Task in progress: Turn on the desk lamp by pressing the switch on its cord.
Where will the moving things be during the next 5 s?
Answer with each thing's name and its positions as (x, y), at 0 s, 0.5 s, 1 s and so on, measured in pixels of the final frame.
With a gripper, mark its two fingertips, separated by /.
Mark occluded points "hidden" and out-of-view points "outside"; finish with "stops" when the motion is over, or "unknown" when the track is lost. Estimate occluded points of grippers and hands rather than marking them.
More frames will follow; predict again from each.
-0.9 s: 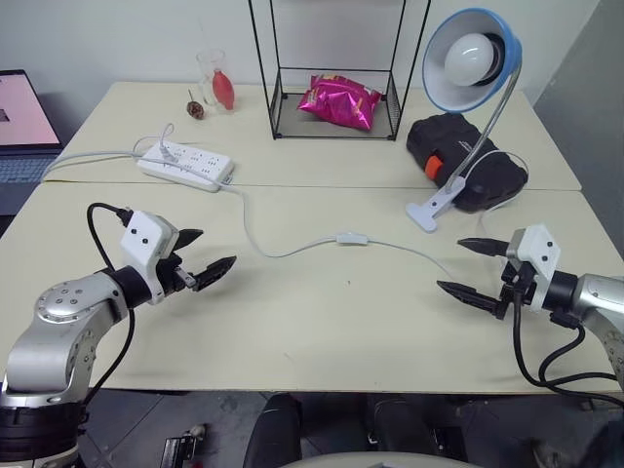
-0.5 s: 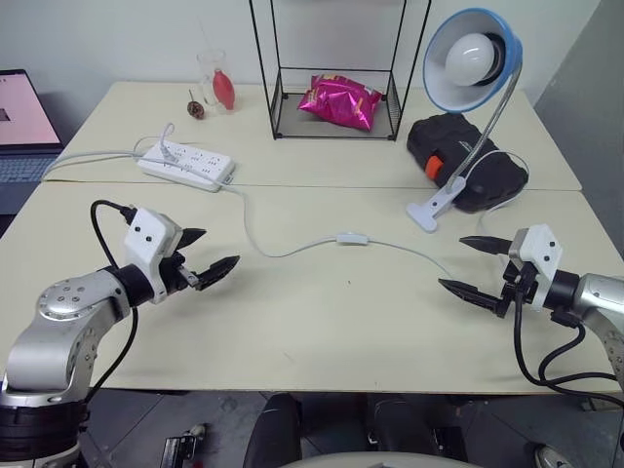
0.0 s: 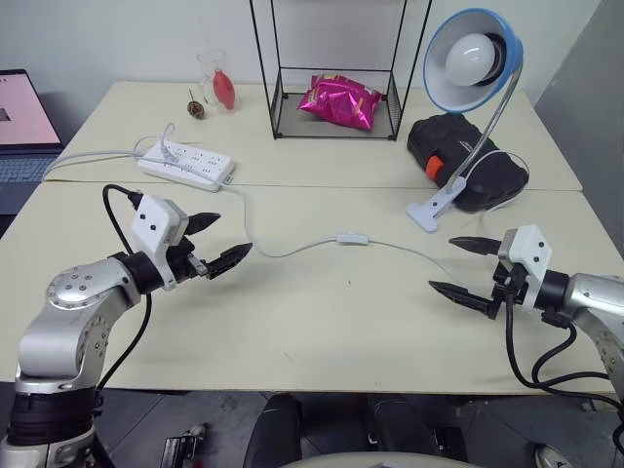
white inline cord switch: (352, 239) (352, 239) (352, 239) (352, 239) (354, 236) (357, 231) (357, 225) (357, 219) stops
left gripper: (221, 215)/(253, 244) (290, 211)/(313, 233) (328, 226)/(345, 246) (339, 230)/(355, 251) (342, 229)/(355, 247) (347, 227)/(354, 239) (347, 222)/(354, 235) stops
right gripper: (449, 241)/(428, 282) (431, 251)/(410, 292) (425, 260)/(402, 301) (424, 260)/(399, 301) (425, 260)/(399, 300) (426, 261)/(399, 299) (394, 241)/(380, 269) (355, 217)/(357, 232) (349, 210)/(354, 223) (349, 214)/(353, 222) (348, 216)/(351, 222)

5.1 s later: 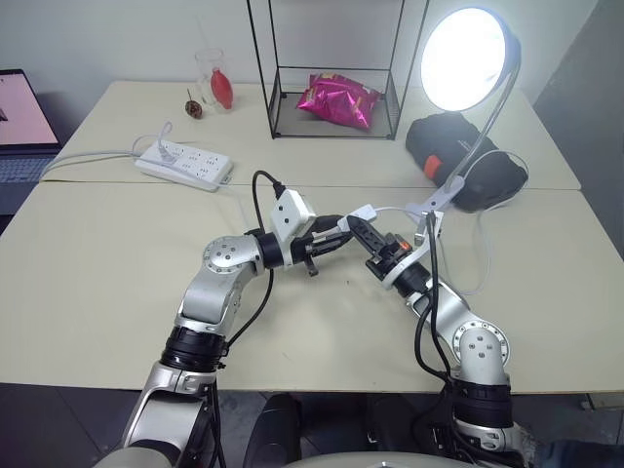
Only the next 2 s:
white inline cord switch: (357, 217) (357, 216) (344, 220) (340, 230) (343, 238)
left gripper: (346, 216)/(354, 232) (345, 215)/(354, 231) (334, 218)/(343, 232) (328, 225)/(340, 247) (327, 229)/(344, 261)
right gripper: (347, 216)/(351, 221) (346, 211)/(351, 222) (383, 249)/(354, 266) (393, 250)/(366, 282) (399, 249)/(375, 287)

